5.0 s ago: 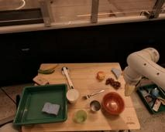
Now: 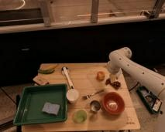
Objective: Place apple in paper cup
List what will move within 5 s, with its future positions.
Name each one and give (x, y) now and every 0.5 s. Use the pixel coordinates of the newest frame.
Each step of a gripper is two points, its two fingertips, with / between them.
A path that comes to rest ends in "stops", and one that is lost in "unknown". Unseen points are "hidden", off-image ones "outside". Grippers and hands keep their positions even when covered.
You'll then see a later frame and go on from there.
robot's right gripper: (112, 82)/(104, 68) (111, 81)/(103, 68) (110, 81)/(101, 68) (108, 81)/(99, 69) (107, 81)/(97, 70) (107, 81)/(96, 70) (106, 82)/(96, 71) (105, 82)/(95, 72) (104, 82)/(95, 72) (103, 82)/(95, 73) (101, 80)/(96, 75)

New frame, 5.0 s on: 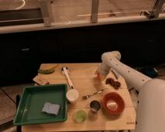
red apple: (101, 76) (98, 77) (95, 78) (93, 80) (90, 81) (87, 82) (84, 83) (82, 85) (79, 86) (76, 87) (73, 90)
white paper cup: (73, 96) (73, 96) (73, 96) (73, 96) (72, 97) (72, 97) (72, 97) (72, 97) (72, 97) (72, 97) (72, 100)
robot's right gripper: (101, 80)/(96, 75) (99, 79)/(96, 76) (98, 78)/(96, 76) (97, 78)/(95, 76) (94, 79)/(92, 78) (90, 82)/(87, 81) (87, 86)/(84, 84) (83, 88)/(80, 87) (79, 92)/(74, 91) (77, 92)/(72, 91) (73, 94)/(69, 94)

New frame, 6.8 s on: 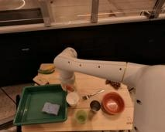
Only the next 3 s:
red apple: (70, 88) (69, 88) (68, 89) (67, 90) (66, 91) (69, 94) (74, 98)
robot's right gripper: (68, 91)/(67, 91) (67, 92)/(65, 92) (66, 93)/(65, 93) (66, 94)/(64, 94) (72, 95)/(58, 95) (76, 97)/(55, 96) (77, 98)/(56, 97)

